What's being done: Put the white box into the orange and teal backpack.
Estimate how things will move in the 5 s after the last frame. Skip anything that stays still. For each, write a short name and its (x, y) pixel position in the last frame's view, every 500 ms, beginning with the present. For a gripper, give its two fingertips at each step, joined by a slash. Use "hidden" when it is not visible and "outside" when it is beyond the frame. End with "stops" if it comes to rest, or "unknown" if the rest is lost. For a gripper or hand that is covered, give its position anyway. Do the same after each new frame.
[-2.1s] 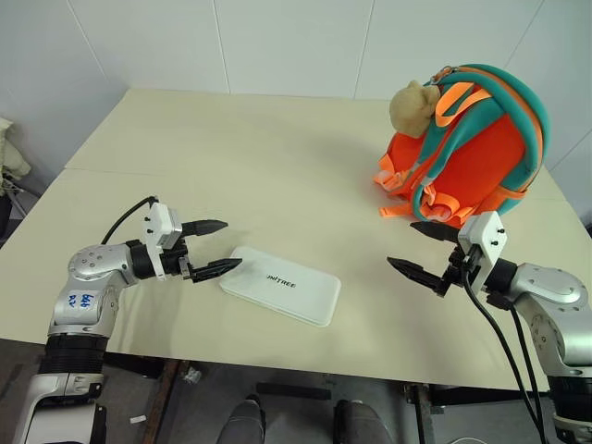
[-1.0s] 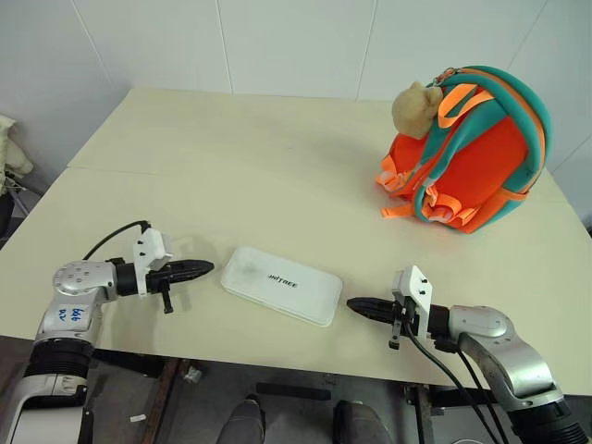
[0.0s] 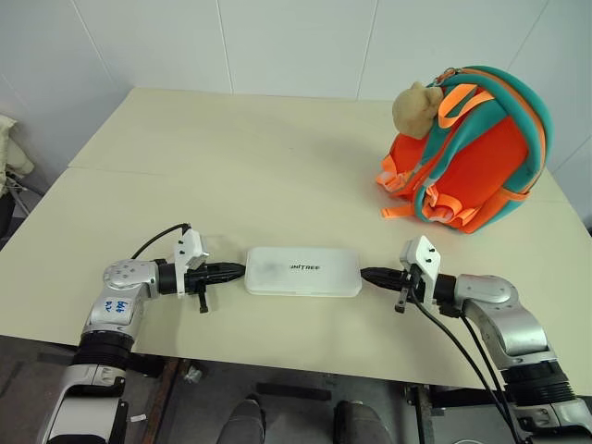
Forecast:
white box: (303, 272) (308, 271) (308, 271) (305, 271) (289, 271) (281, 264) (273, 257) (266, 255) (243, 255) (211, 252) (213, 216)
orange and teal backpack: (468, 150) (468, 150) (468, 150) (468, 150) (468, 150) (462, 148) (457, 146) (457, 142) (430, 142) (371, 174) (364, 204)
beige plush bear keychain: (413, 109) (413, 109) (413, 109) (413, 109) (413, 109) (407, 108) (401, 107) (401, 104) (374, 106) (305, 169) (306, 208)
left gripper: (246, 267)/(246, 272) (251, 255)/(252, 266) (225, 251)/(239, 263) (257, 263)/(266, 258) (267, 266)/(277, 259) (260, 265)/(268, 259) (253, 263)/(259, 258) (246, 265)/(251, 262) (225, 267)/(229, 263) (194, 267)/(198, 263) (194, 239)/(197, 235)
right gripper: (361, 270)/(361, 275) (368, 271)/(365, 285) (384, 265)/(376, 298) (368, 275)/(360, 309) (347, 268)/(334, 302) (367, 226)/(354, 251) (387, 184)/(374, 199) (388, 157)/(371, 168) (372, 157)/(363, 161) (324, 222)/(323, 229) (336, 261)/(338, 270)

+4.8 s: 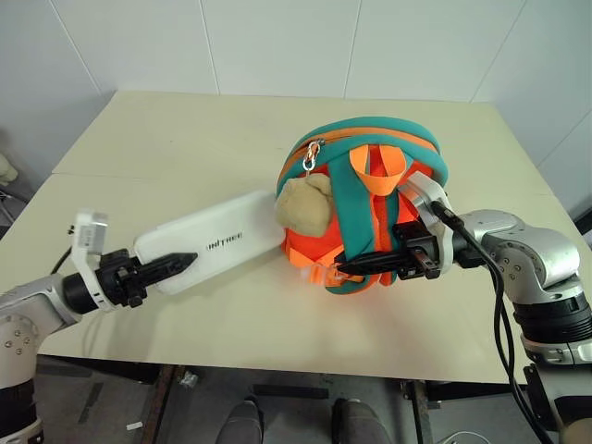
white box: (215, 241) (211, 179) (250, 195) hidden hidden hidden hidden hidden hidden hidden hidden
beige plush bear keychain: (305, 205) (307, 213) (302, 211) (290, 206) (275, 203) (261, 196) (263, 180) (267, 178) stops
left gripper: (195, 259)/(198, 255) (192, 210)/(195, 205) (223, 215)/(225, 215) (281, 201)/(282, 203) (327, 186)/(327, 198) (254, 167)/(262, 215) (240, 180)/(254, 215) (264, 188)/(271, 207) (288, 195)/(289, 200) (287, 198)/(288, 203) (265, 176)/(272, 201)
right gripper: (335, 259)/(337, 268) (339, 265)/(340, 272) (336, 267)/(337, 275) (328, 266)/(328, 274) (320, 267)/(320, 276) (319, 268)/(320, 277) (321, 265)/(322, 273) stops

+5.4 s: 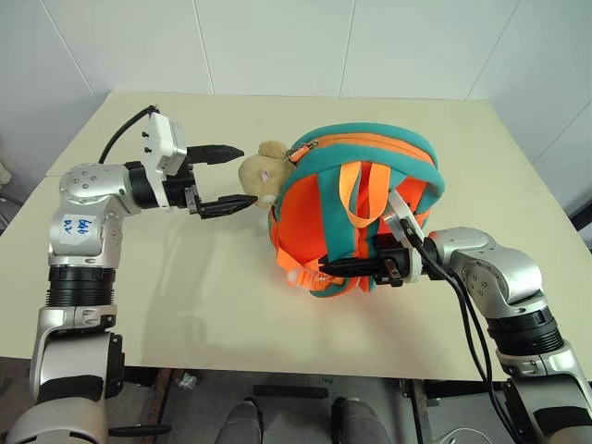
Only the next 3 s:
beige plush bear keychain: (266, 175) (274, 171) (249, 179) (248, 208) (250, 202) (246, 228) (259, 218)
left gripper: (244, 153)/(258, 198) (264, 164)/(276, 192) (237, 171)/(246, 194) (238, 199)/(244, 218) (240, 194)/(248, 212) (239, 213)/(247, 241) (207, 240)/(217, 277)
right gripper: (319, 261)/(319, 269) (319, 259)/(319, 268) (319, 261)/(319, 269) (319, 263)/(319, 271) (323, 264)/(322, 271) (340, 243)/(336, 259) (410, 237)/(401, 271)

